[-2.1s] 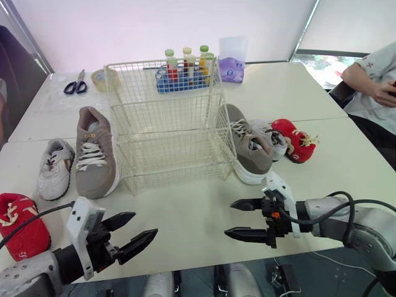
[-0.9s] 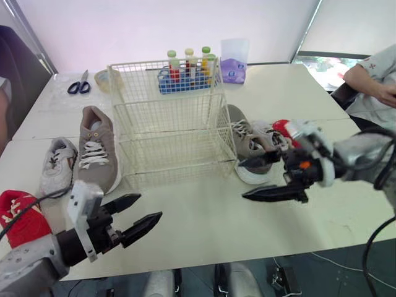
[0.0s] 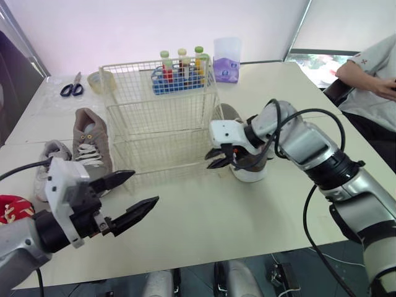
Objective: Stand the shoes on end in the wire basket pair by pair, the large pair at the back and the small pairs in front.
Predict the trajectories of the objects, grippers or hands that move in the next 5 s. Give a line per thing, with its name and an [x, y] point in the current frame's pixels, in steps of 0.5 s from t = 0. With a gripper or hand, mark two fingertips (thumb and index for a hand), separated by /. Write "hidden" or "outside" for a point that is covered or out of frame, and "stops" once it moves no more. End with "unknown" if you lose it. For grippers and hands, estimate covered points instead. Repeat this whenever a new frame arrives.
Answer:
cream wire basket: [165, 127] [163, 118] [165, 113] [170, 113] [166, 114] [165, 113] [164, 113] [164, 112] [165, 112] [162, 113] [160, 113]
large grey sneaker: [241, 143] [239, 142] [239, 142] [243, 144] [240, 143] [238, 142] [245, 132] [251, 123] [246, 140] [241, 142] [239, 142]
small white shoe: [264, 139] [262, 138] [262, 138] [265, 139] [261, 138] [260, 137] [261, 136] [261, 134] [262, 134] [257, 133] [256, 133]
left gripper: [136, 172]/[159, 197] [141, 170]/[164, 194] [144, 163]/[167, 185] [154, 165]/[177, 183] [165, 171]/[192, 183] [165, 174]/[192, 186] [159, 176]/[184, 187] [156, 178]/[179, 188] stops
right gripper: [205, 158]/[207, 168] [199, 160]/[198, 165] [196, 148]/[196, 160] [265, 92]/[248, 111] [286, 143]/[259, 152] [263, 146]/[244, 150] [257, 127]/[247, 129] [264, 103]/[255, 106] [263, 125]/[250, 128] [265, 150]/[241, 158] [260, 149]/[242, 155]

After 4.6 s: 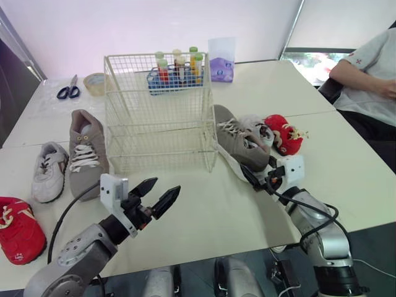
large grey sneaker: [240, 142] [239, 142] [233, 131] [212, 79] [190, 26] [146, 37] [149, 31] [131, 11] [135, 15] [146, 25] [160, 28]
left gripper: [158, 178]/[181, 186] [158, 179]/[181, 186] [154, 166]/[176, 173] [133, 101]/[150, 105] [112, 35]/[125, 38] [93, 18]/[102, 10] [102, 27]/[106, 20] [100, 21]/[97, 10] [105, 32]/[102, 21] [114, 45]/[112, 35] [126, 47]/[124, 38]
right gripper: [266, 155]/[239, 164] [259, 148]/[243, 153] [253, 130]/[246, 133] [255, 71]/[248, 72] [256, 12]/[250, 12] [217, 10]/[213, 29] [234, 2]/[219, 17] [247, 36]/[244, 28] [223, 37]/[221, 22] [196, 30]/[191, 14] [192, 28]/[188, 16]

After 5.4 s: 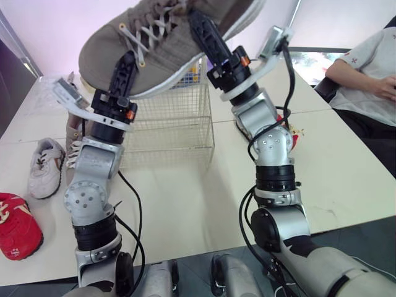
large grey sneaker: [171, 35] [185, 8] [187, 24] [190, 25] [185, 29] [174, 66] [181, 68] [183, 68] [182, 67] [186, 66] [189, 64]
large grey sneaker: [87, 152] [85, 153] [84, 153] [84, 153] [83, 153] [85, 153] [86, 152] [87, 151] [86, 151] [69, 118] [38, 65]
left gripper: [133, 59]/[131, 51] [130, 92]/[153, 94] [120, 122]/[151, 125] [114, 133]/[145, 134] [110, 128]/[142, 129] [114, 127]/[146, 128] [91, 108]/[125, 110] [56, 98]/[82, 101] [71, 126]/[75, 129] [58, 89]/[58, 97] [22, 25]/[17, 37]
right gripper: [194, 22]/[191, 11] [221, 4]/[215, 2] [206, 0]/[201, 7] [202, 1]/[196, 2] [192, 9]/[183, 23] [204, 26]/[184, 57] [231, 13]/[210, 42] [228, 71]/[221, 101] [215, 141]/[222, 180] [223, 122]/[225, 158] [236, 92]/[231, 124]

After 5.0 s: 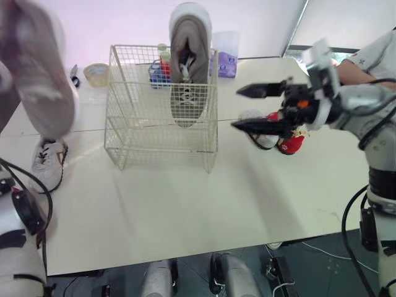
cream wire basket: [163, 107] [165, 107] [167, 107] [167, 107] [166, 107] [163, 107] [160, 107] [155, 107] stops
large grey sneaker: [189, 64] [192, 66] [193, 65] [195, 66] [196, 67] [196, 67] [191, 68] [186, 67] [184, 66] stops
large grey sneaker: [38, 65] [121, 17] [134, 16] [143, 31] [140, 43] [145, 66] [141, 67] [134, 66] stops
small white shoe: [259, 129] [260, 129] [261, 129] [262, 129] [260, 129] [257, 129] [255, 129] [251, 127] stops
left gripper: [22, 25]/[17, 37] [110, 0]/[99, 3] [123, 0]/[113, 0] [127, 2]/[121, 3] [126, 21]/[123, 24] [111, 67]/[137, 67] [45, 99]/[83, 100] [88, 128]/[115, 144] [107, 147]/[128, 173] [110, 146]/[131, 173] [114, 139]/[136, 164]
right gripper: [236, 92]/[231, 124] [259, 78]/[251, 106] [268, 80]/[258, 108] [268, 72]/[258, 99] [257, 74]/[247, 102] [236, 94]/[227, 119] [245, 112]/[235, 129] [225, 118]/[222, 146] [197, 130]/[200, 161] [190, 141]/[192, 158] [194, 143]/[195, 154]
hand on the right: outside outside outside outside outside [395, 85]/[395, 91] [394, 80]/[395, 86] [376, 72]/[383, 77] [363, 65]/[371, 68] [359, 61]/[366, 64] [357, 61]/[365, 64]

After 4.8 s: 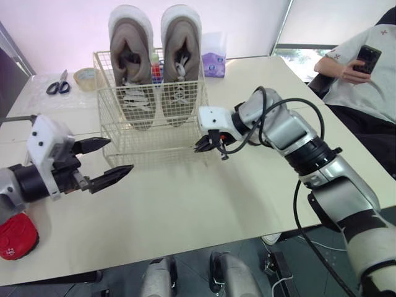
cream wire basket: [153, 107] [153, 107] [161, 109] [155, 113] [150, 116] stops
large grey sneaker: [181, 65] [181, 66] [187, 67] [180, 69] [174, 71] stops
large grey sneaker: [133, 67] [132, 67] [140, 69] [134, 72] [128, 74] stops
small white shoe: [250, 127] [249, 127] [252, 128] [247, 127] [242, 127] [240, 127] [232, 91] [223, 45] [213, 0] [171, 18] [138, 11]
left gripper: [111, 140]/[134, 166] [118, 137]/[140, 161] [163, 118]/[187, 144] [174, 139]/[199, 157] [182, 156]/[209, 169] [180, 159]/[207, 173] outside outside outside [111, 9]/[118, 1] [93, 4]/[92, 0]
right gripper: [195, 145]/[194, 151] [194, 140]/[196, 160] [285, 101]/[262, 112] [276, 117]/[252, 125] [266, 128]/[244, 135] [255, 127]/[244, 132] [250, 91]/[243, 94] [247, 45]/[240, 47] [244, 0]/[238, 0] [212, 4]/[206, 17] [258, 2]/[259, 9]
hand on the right: [358, 61]/[365, 63] [356, 61]/[364, 64] [360, 66]/[368, 69] [351, 64]/[358, 68] [343, 63]/[351, 66] [342, 63]/[349, 66] outside outside outside outside outside

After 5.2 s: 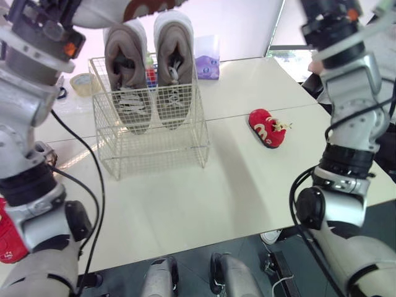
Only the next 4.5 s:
cream wire basket: [150, 115] [148, 115] [147, 115] [147, 115] [146, 115] [145, 115] [146, 115] [145, 115] [143, 114] [137, 115]
large grey sneaker: [174, 69] [173, 69] [171, 69] [171, 69] [170, 69] [168, 68] [169, 67] [169, 67] [168, 66] [162, 65]
large grey sneaker: [127, 71] [126, 72] [124, 72] [124, 72] [122, 72] [120, 71] [122, 71] [122, 71] [120, 69] [112, 70]
small white shoe: [127, 1] [128, 0] [141, 2] [165, 9] [183, 20] [183, 65] [182, 98] [181, 114] [180, 112] [175, 112]
left gripper: [80, 0]/[74, 0] [96, 0]/[90, 0] [115, 0]/[111, 0] [137, 10]/[138, 10] [139, 64]/[156, 66] [128, 118]/[149, 123] [124, 130]/[145, 136] [91, 116]/[122, 120] [23, 123]/[41, 127] [8, 151]/[12, 156]
right gripper: [297, 0]/[303, 0] [239, 0]/[244, 0] [202, 0]/[208, 0] [211, 0]/[214, 0] [223, 6]/[223, 9] [193, 41]/[187, 52] [189, 60]/[184, 79] [208, 39]/[199, 68] [208, 97]/[214, 133] [198, 144]/[211, 183]
hand on the right: outside [345, 62]/[352, 65] [344, 62]/[352, 65] [343, 61]/[350, 64] [342, 60]/[349, 64] [342, 60]/[350, 63] [343, 60]/[351, 63] outside [340, 58]/[348, 61] [337, 55]/[344, 58]

